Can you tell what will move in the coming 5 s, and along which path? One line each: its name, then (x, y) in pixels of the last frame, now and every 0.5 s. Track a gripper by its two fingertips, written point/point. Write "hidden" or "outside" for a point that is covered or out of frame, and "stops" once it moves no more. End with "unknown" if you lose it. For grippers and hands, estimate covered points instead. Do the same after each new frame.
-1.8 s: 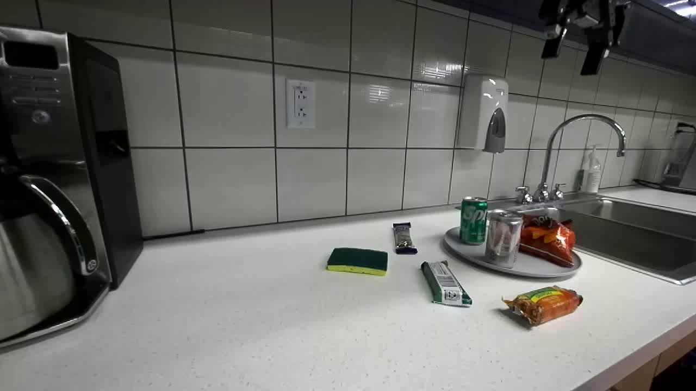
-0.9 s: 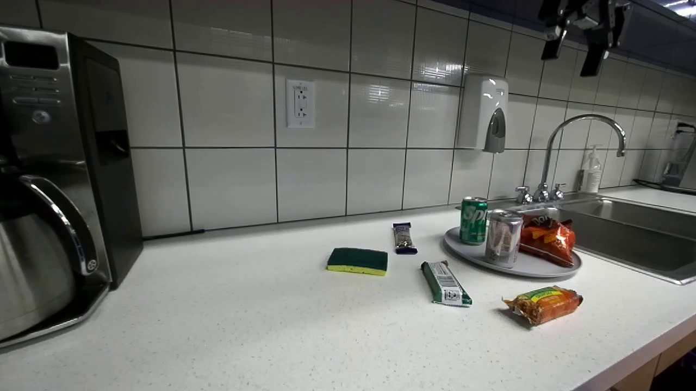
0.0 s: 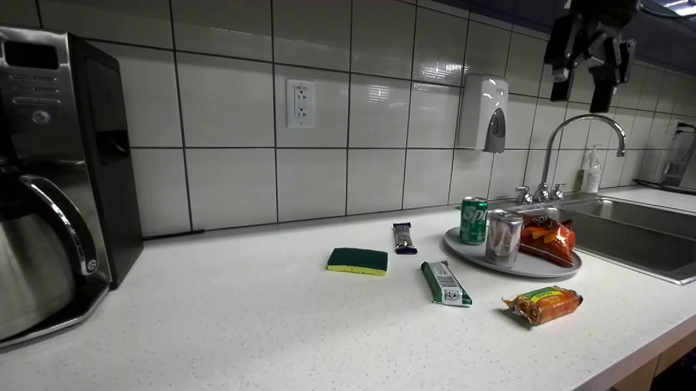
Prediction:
gripper: (595, 112)/(562, 102) (602, 139)/(570, 137) (593, 164)/(561, 166) (584, 180)/(554, 184) (575, 190)/(547, 195) (570, 204)/(542, 210) (568, 211)/(541, 217) (569, 214)/(543, 221) (567, 219)/(546, 224) (559, 224)/(554, 225) (551, 220)/(551, 220)

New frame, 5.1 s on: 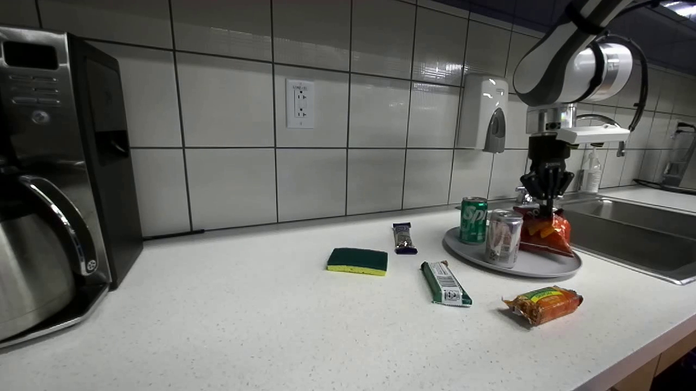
red chip bag: (542, 230) (527, 208) (534, 195) (546, 189) (564, 197) (583, 206) (606, 219) (625, 233) (632, 252) (632, 266) (632, 269)
gripper: (546, 215)/(546, 215) (533, 193)/(532, 193) (539, 176)/(539, 176) (553, 173)/(553, 173) (569, 182)/(569, 182) (593, 186)/(592, 186) (615, 197)/(615, 197) (633, 213)/(633, 213) (643, 233)/(643, 233) (644, 245)/(642, 245) (653, 233)/(628, 232)

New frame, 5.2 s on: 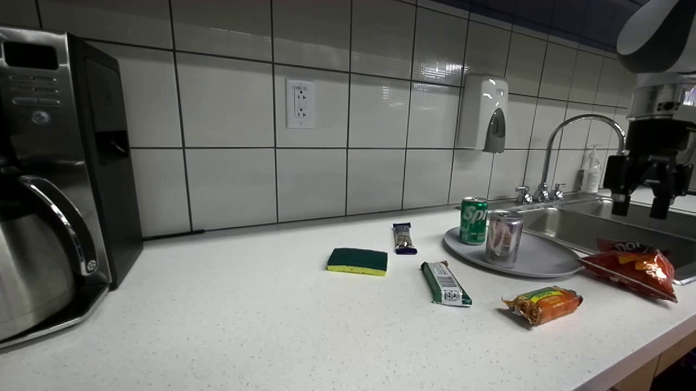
gripper: (656, 219)/(623, 217) (644, 196)/(608, 193) (615, 188)/(582, 186) (586, 189)/(557, 188) (555, 194)/(528, 194) (536, 199)/(511, 200) (530, 200)/(505, 200) (530, 200)/(505, 200) (529, 202)/(504, 202) (520, 213)/(495, 215) (515, 219)/(492, 224)

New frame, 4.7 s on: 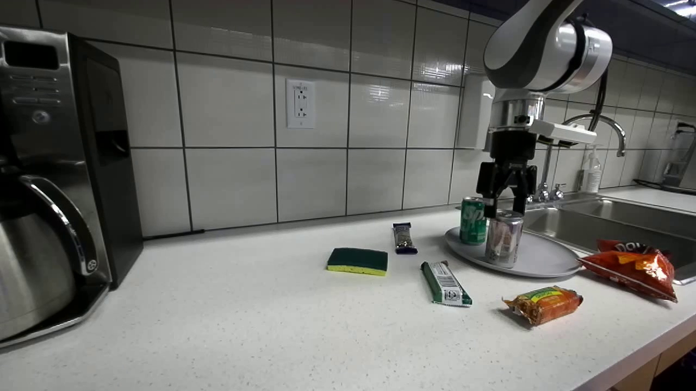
silver soda can: (503, 238) (503, 238) (503, 238) (503, 238) (504, 238) (504, 236) (499, 224) (483, 216) (462, 214) (445, 217) (429, 222)
gripper: (516, 216)/(492, 219) (516, 220)/(494, 226) (514, 223)/(493, 230) (517, 228)/(497, 236) (516, 234)/(502, 240) (516, 234)/(503, 240) (511, 222)/(497, 227) (496, 210)/(484, 215) (474, 209)/(462, 215) (457, 211)/(446, 218) (440, 216)/(430, 223)

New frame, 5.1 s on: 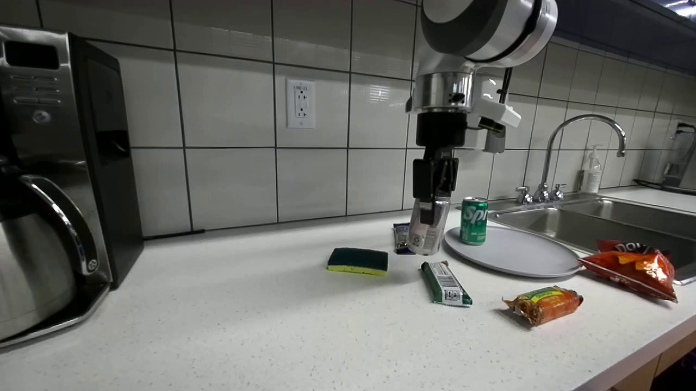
silver soda can: (427, 223) (414, 234) (405, 239) (399, 255) (398, 276) stops
gripper: (438, 217)/(428, 224) (426, 226)/(417, 234) (415, 231)/(408, 240) (409, 244)/(403, 255) (408, 263)/(402, 275) (408, 261)/(401, 276) (409, 255)/(402, 272) (405, 240)/(397, 252) (402, 216)/(393, 224) (422, 205)/(412, 210) (445, 199)/(431, 202)

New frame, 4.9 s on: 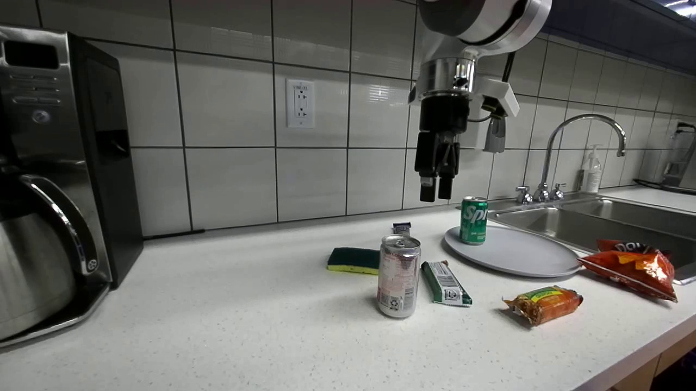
gripper: (442, 199)/(429, 202) (459, 196)/(444, 199) (476, 191)/(460, 194) (490, 186)/(473, 190) (506, 183)/(488, 187) (507, 187)/(488, 191) (501, 193)/(481, 198) (495, 196)/(475, 201) (491, 199)/(469, 204) (490, 203)/(467, 207) (488, 207)/(466, 212)

